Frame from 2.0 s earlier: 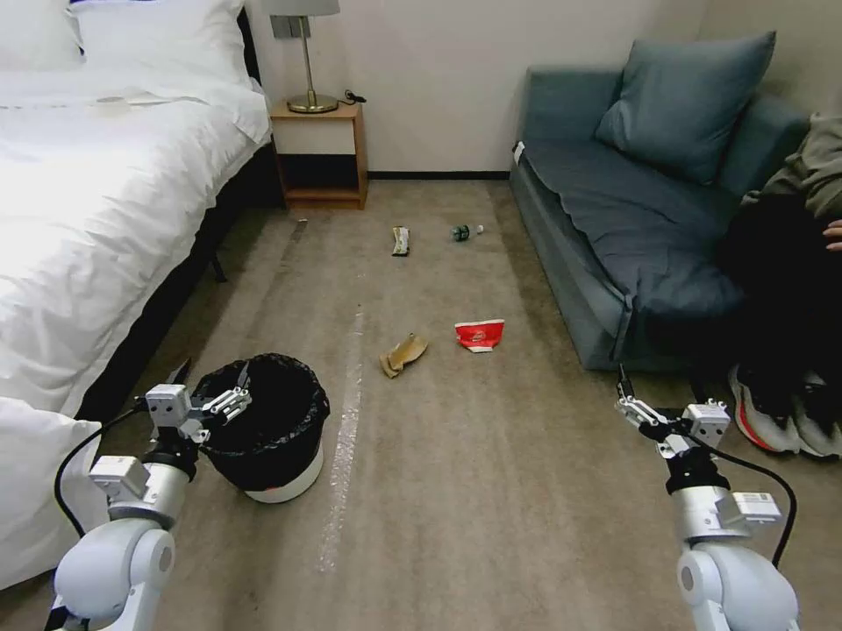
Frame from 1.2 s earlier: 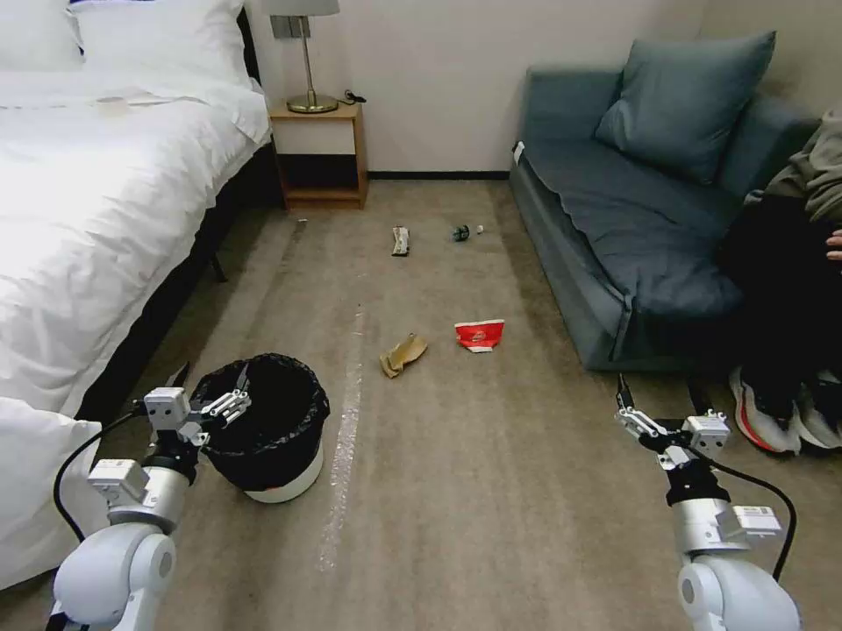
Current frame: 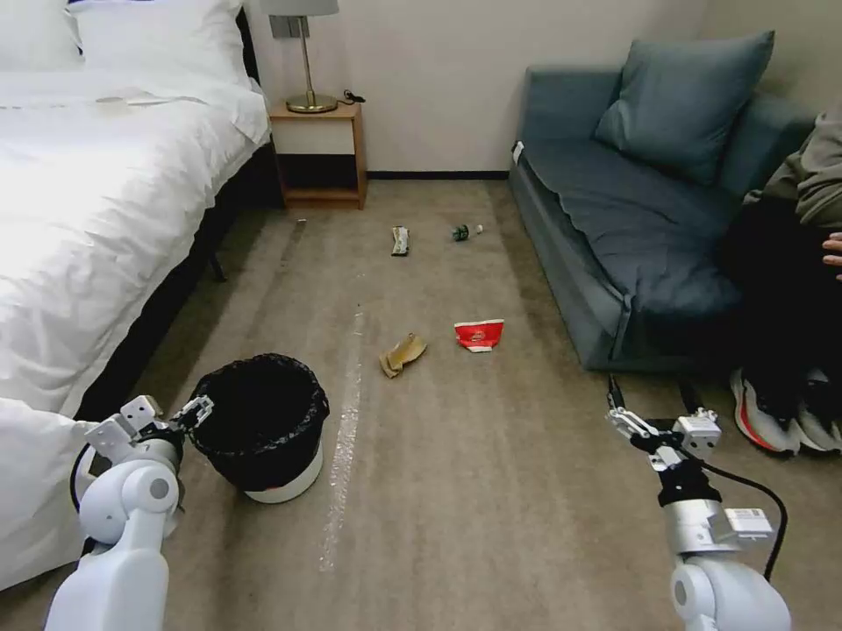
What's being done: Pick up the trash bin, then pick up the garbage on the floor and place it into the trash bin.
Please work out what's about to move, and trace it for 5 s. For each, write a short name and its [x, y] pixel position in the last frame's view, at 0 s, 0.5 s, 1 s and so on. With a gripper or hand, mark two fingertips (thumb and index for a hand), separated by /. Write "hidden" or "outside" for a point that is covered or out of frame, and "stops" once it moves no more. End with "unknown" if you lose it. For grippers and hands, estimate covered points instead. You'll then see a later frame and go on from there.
trash bin with black liner: [261, 426] [259, 426] [255, 427] [252, 427] [242, 417] [226, 396] stops
red and white paper package: [480, 335] [480, 335] [480, 335] [480, 335] [480, 335] [480, 335] [480, 335] [480, 335] [480, 336] [482, 347] [482, 356]
crumpled brown paper bag: [404, 355] [404, 355] [404, 355] [404, 355] [404, 355] [404, 355] [404, 355] [404, 355] [404, 356] [403, 368] [403, 378]
human hand: [830, 234]/[822, 245] [829, 236]/[821, 246] [827, 236]/[820, 247] [825, 236]/[818, 248] [825, 249]/[818, 266] [828, 275]/[820, 302] [829, 276]/[819, 304] [830, 277]/[821, 305] outside outside outside
robot's left gripper: [160, 428]/[207, 396] [166, 440]/[209, 408] [195, 434]/[217, 417] [207, 433]/[209, 432] [173, 410]/[175, 409] [151, 402]/[153, 401] stops
robot's right gripper: [682, 380]/[615, 380] [667, 376]/[601, 376] [669, 371]/[602, 372] [679, 366]/[611, 368] [664, 368]/[598, 370] [658, 372]/[594, 371] [656, 375]/[593, 374] stops

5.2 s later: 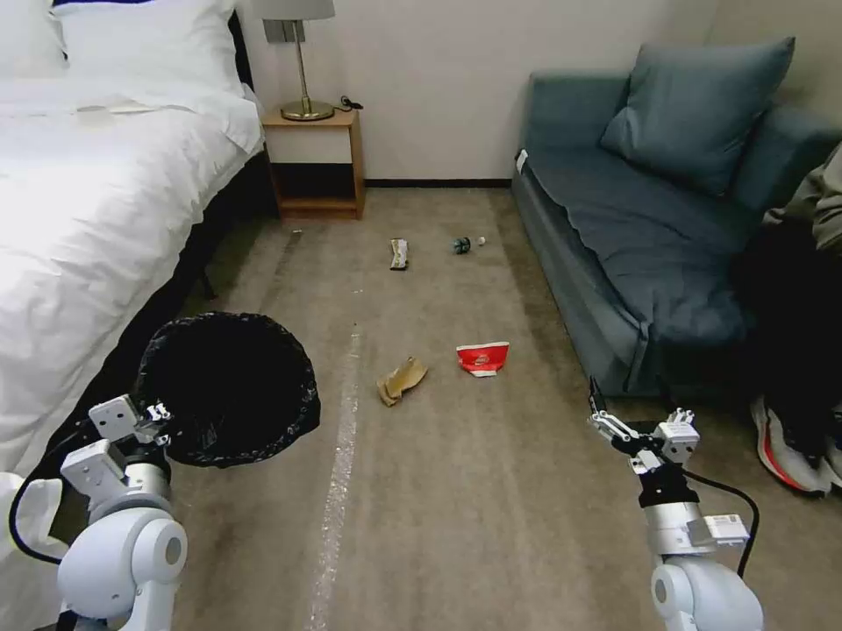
red and white paper package: [483, 359] [485, 369] [487, 379] [489, 389] [491, 402] [494, 416] [498, 430] [501, 447] [503, 458] [505, 465] [507, 474]
crumpled brown paper bag: [403, 381] [402, 392] [402, 403] [401, 415] [401, 430] [401, 445] [401, 462] [400, 480] [401, 492] [401, 500] [400, 511]
robot's right gripper: [658, 378]/[594, 380] [659, 379]/[594, 380] [665, 378]/[601, 380] [679, 374]/[614, 374] [679, 375]/[614, 375] [677, 378]/[613, 377] [674, 378]/[610, 378] [670, 379]/[605, 380] [664, 380]/[600, 381] [655, 378]/[593, 381] [653, 382]/[591, 385]

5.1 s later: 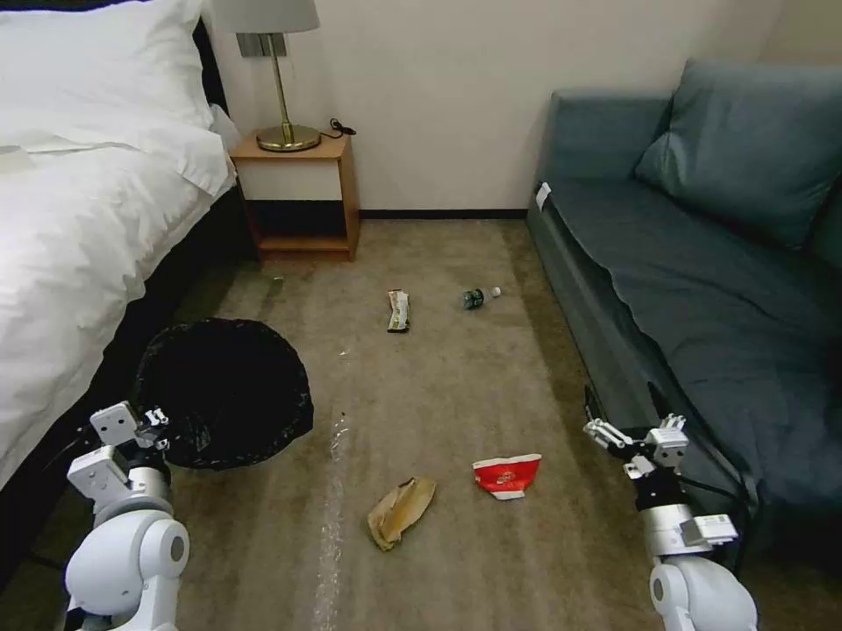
trash bin with black liner: [224, 393] [243, 396] [255, 401] [261, 406] [260, 409] [260, 411] [263, 412] [266, 414] [276, 412] [289, 410] [297, 410]
red and white paper package: [508, 476] [508, 476] [508, 476] [508, 476] [507, 476] [506, 470] [506, 452] [505, 434] [447, 382] [355, 331] [294, 374]
robot's left gripper: [147, 402]/[150, 400] [168, 402]/[171, 401] [185, 406]/[187, 405] [191, 410]/[194, 409] [189, 415]/[192, 414] [187, 414]/[189, 413] [187, 413]/[190, 412] [194, 414]/[197, 413] [204, 417]/[207, 416] [222, 411]/[224, 410] [231, 413]/[233, 412]
robot's right gripper: [650, 385]/[588, 390] [616, 408]/[571, 434] [573, 429]/[553, 470] [532, 431]/[526, 476] [506, 444]/[506, 489] [503, 461]/[502, 493] [507, 479]/[507, 485] [514, 482]/[514, 482] [477, 366]/[477, 366] [340, 340]/[340, 340] [290, 379]/[290, 379]

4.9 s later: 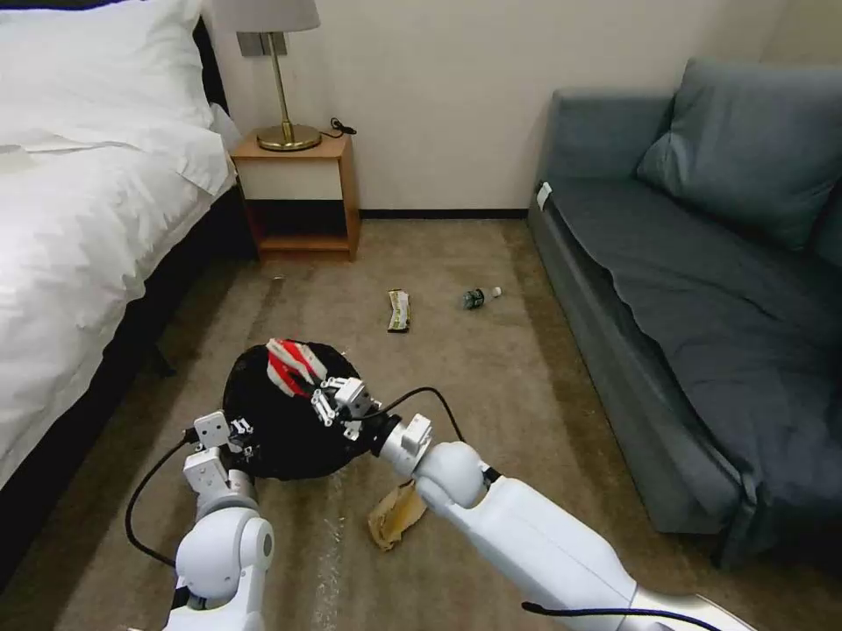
trash bin with black liner: [296, 410] [301, 409] [295, 412] [288, 413] [282, 415] [282, 421] stops
red and white paper package: [296, 368] [284, 396] [283, 424] [279, 441] [275, 444] [275, 449] stops
crumpled brown paper bag: [400, 513] [400, 513] [400, 513] [400, 513] [400, 513] [400, 513] [400, 513] [398, 513] [397, 514] [402, 506] [417, 488]
robot's left gripper: [230, 412]/[233, 411] [235, 411]/[237, 410] [230, 414]/[232, 413] [221, 415]/[223, 414] [212, 418]/[214, 417] [211, 426]/[213, 425] [221, 423]/[224, 422] stops
robot's right gripper: [293, 376]/[292, 376] [286, 384]/[274, 398] [310, 355]/[275, 394] [444, 352]/[399, 363] [443, 425]/[400, 427] [416, 482]/[371, 486] [414, 501]/[370, 501] [420, 504]/[377, 503] [420, 503]/[383, 503] [411, 501]/[398, 501] [427, 478]/[427, 478]

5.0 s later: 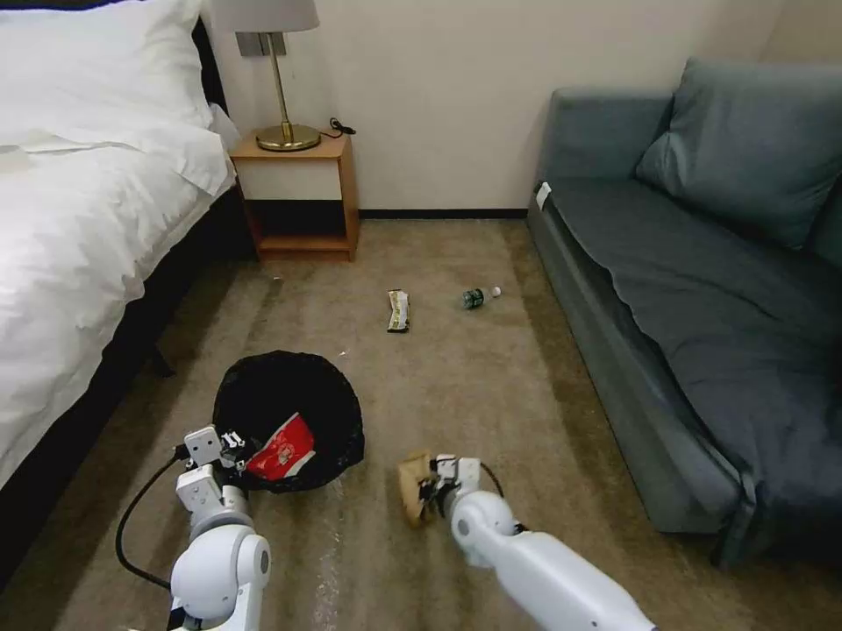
trash bin with black liner: [288, 421] [282, 415] [287, 419] [295, 420] [304, 418] [305, 416] [303, 415] [297, 415] [296, 415] [305, 414] [304, 413]
red and white paper package: [280, 448] [276, 443] [280, 446] [287, 446] [296, 446] [296, 447] [295, 445] [289, 442] [288, 442] [299, 438] [298, 434]
crumpled brown paper bag: [417, 488] [450, 406] [372, 348] [317, 334] [293, 368] [285, 386] [284, 404] [281, 421] [277, 423] [289, 438] [291, 449]
robot's left gripper: [220, 424]/[222, 423] [213, 420]/[215, 419] [222, 420]/[224, 419] [224, 421]/[226, 421] [240, 418]/[242, 417] [237, 418]/[240, 417] [237, 416]/[239, 416] [233, 415]/[236, 415] [223, 419]/[225, 418] [236, 416]/[238, 415] [232, 417]/[234, 416]
robot's right gripper: [427, 478]/[427, 478] [457, 415]/[457, 415] [399, 320]/[399, 320] [319, 345]/[319, 345] [310, 371]/[308, 371] [326, 374]/[292, 385] [342, 380]/[291, 403] [320, 373]/[273, 404] [300, 382]/[259, 425] [304, 367]/[274, 414] [309, 345]/[280, 391]

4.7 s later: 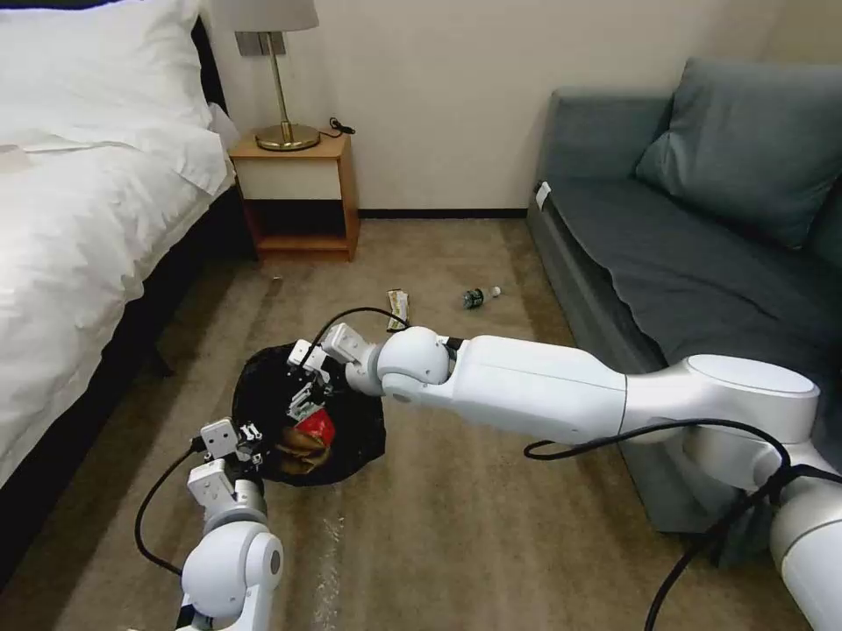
robot's left gripper: [240, 416]/[242, 415] [232, 416]/[234, 415] [231, 407]/[233, 406] [233, 405]/[235, 404] [251, 400]/[254, 400] [247, 393]/[249, 393] [235, 393]/[237, 393] stops
robot's right gripper: [304, 359]/[278, 407] [331, 319]/[292, 357] [543, 308]/[495, 306] [623, 328]/[568, 324] [623, 343]/[567, 339] [623, 355]/[568, 349] [619, 358]/[564, 353] [619, 363]/[564, 358] [619, 365]/[564, 361] stops

